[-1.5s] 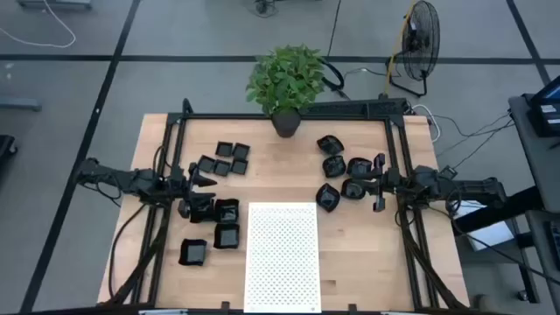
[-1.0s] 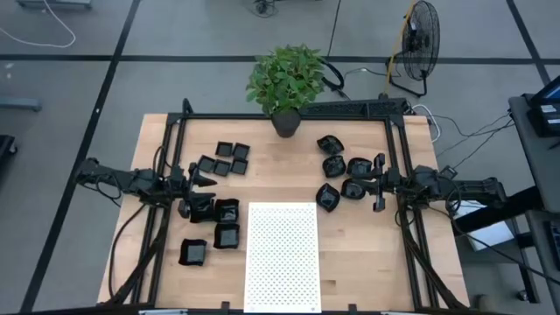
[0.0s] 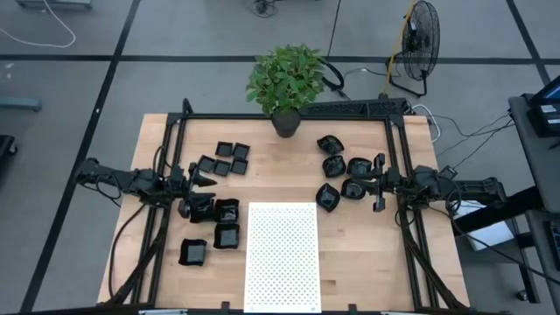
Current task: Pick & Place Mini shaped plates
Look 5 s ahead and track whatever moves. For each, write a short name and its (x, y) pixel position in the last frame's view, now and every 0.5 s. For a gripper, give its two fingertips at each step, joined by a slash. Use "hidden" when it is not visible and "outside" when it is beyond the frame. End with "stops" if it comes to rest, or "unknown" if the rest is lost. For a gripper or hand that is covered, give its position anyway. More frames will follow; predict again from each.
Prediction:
robot's right gripper: (350, 182)/(350, 180) (350, 182)/(350, 180) (350, 182)/(350, 180) (350, 182)/(350, 180) (352, 180)/(351, 178) (354, 176)/(353, 175) (353, 173)/(353, 172) (351, 168)/(352, 166) (340, 148)/(348, 141) (339, 138)/(347, 133) (334, 140)/(342, 136)

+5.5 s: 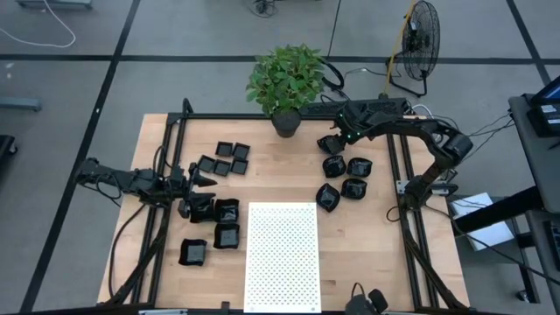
black leaf-shaped mini plate: (330, 144) (330, 144) (330, 144) (330, 144) (330, 141) (324, 147) (312, 177) (304, 213) (303, 224) stops
robot's right gripper: (333, 142)/(340, 138) (334, 142)/(340, 139) (336, 142)/(338, 140) (337, 141)/(338, 141) (338, 135)/(338, 135) (334, 130)/(334, 130) (319, 164)/(319, 164) (310, 203)/(310, 203) (308, 212)/(308, 212) (307, 209)/(307, 209) (307, 209)/(308, 204)

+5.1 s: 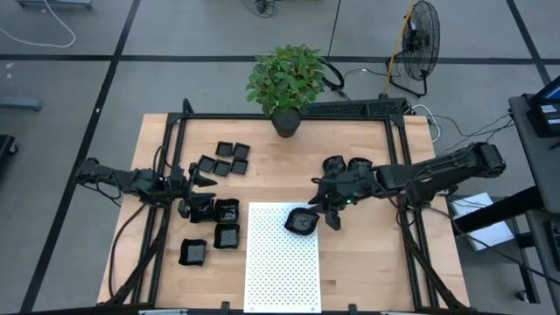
robot's right gripper: (308, 208)/(308, 203) (329, 179)/(331, 174) (357, 161)/(362, 158) (368, 164)/(375, 161) (363, 170)/(372, 167) (362, 164)/(370, 161) (344, 165)/(351, 161) (347, 173)/(353, 170) (365, 177)/(366, 177) (367, 179)/(367, 179) (366, 168)/(366, 168)

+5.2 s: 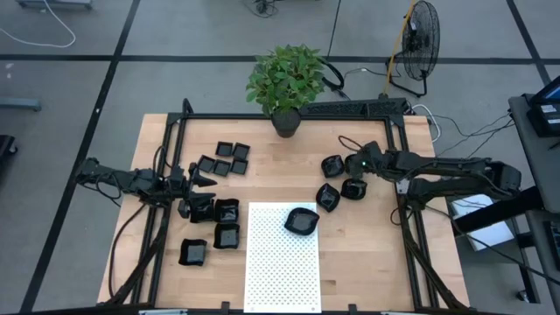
black leaf-shaped mini plate: (357, 164) (357, 164) (357, 164) (356, 164) (352, 164) (342, 160) (328, 169) (314, 181) (308, 206) (306, 218) (304, 219)
robot's right gripper: (364, 158)/(364, 158) (361, 163)/(366, 162) (361, 166)/(369, 164) (360, 165)/(364, 164) (358, 161)/(358, 161) (349, 153)/(349, 153) (340, 148)/(340, 148) (319, 162)/(319, 162) (306, 198)/(306, 198) (300, 202)/(300, 202) (301, 205)/(299, 203)

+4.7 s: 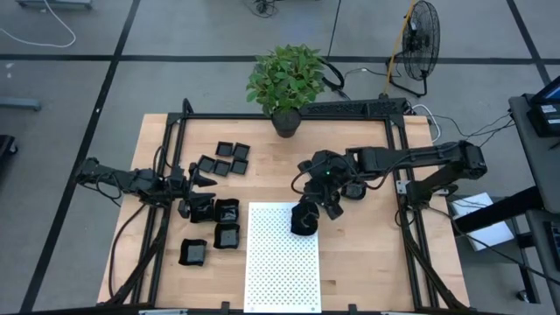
robot's right gripper: (300, 202)/(300, 202) (300, 211)/(298, 207) (314, 227)/(311, 222) (343, 181)/(344, 176) (352, 194)/(352, 188) (354, 197)/(355, 192) (352, 201)/(353, 196) stops

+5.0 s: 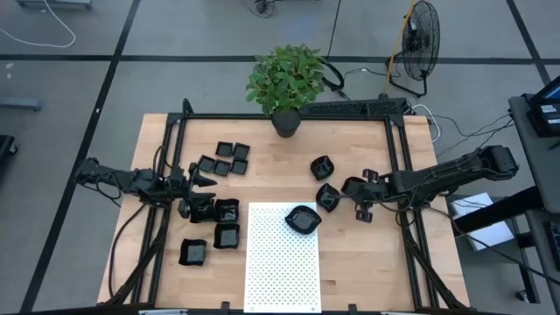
black leaf-shaped mini plate: (353, 187) (348, 187) (338, 189) (327, 191) (316, 198) (307, 211) (305, 213) (303, 215) (303, 218) stops
robot's right gripper: (353, 198)/(353, 198) (348, 196)/(348, 196) (339, 192)/(339, 192) (328, 189)/(328, 189) (326, 206)/(326, 206) (309, 226)/(309, 226) (306, 225)/(306, 225) (302, 224)/(302, 224) (300, 229)/(300, 229) stops

